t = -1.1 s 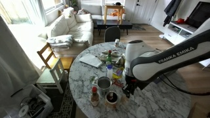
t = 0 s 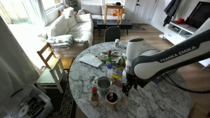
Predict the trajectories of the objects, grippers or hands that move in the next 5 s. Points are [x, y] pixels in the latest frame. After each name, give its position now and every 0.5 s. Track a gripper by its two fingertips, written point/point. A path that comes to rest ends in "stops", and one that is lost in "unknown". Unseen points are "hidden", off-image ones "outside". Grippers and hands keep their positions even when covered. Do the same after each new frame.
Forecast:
small wooden block: [124, 98] [124, 98] [124, 98] [124, 98] [124, 98] [124, 98] [126, 98] [133, 98] [141, 106] [145, 111] [144, 113]
gripper: [135, 89]/[127, 95] [133, 86]/[125, 93] [133, 89]/[125, 97] [132, 90]/[124, 98] [131, 91]/[123, 98] [129, 93]/[124, 98] [127, 94]/[124, 97] [137, 92]/[134, 95] [146, 98]/[144, 102] [149, 106]/[147, 110] [146, 106]/[144, 110]

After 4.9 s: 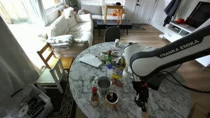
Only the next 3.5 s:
small wooden block: [144, 113] [143, 112] [144, 110] [144, 109] [143, 107] stops
gripper: [146, 107]/[145, 110] [145, 105]/[143, 109] [146, 105]/[144, 108] [143, 103]/[140, 107] [144, 103]/[141, 106] [146, 100]/[139, 108] [144, 92]/[136, 100] [147, 80]/[140, 89]

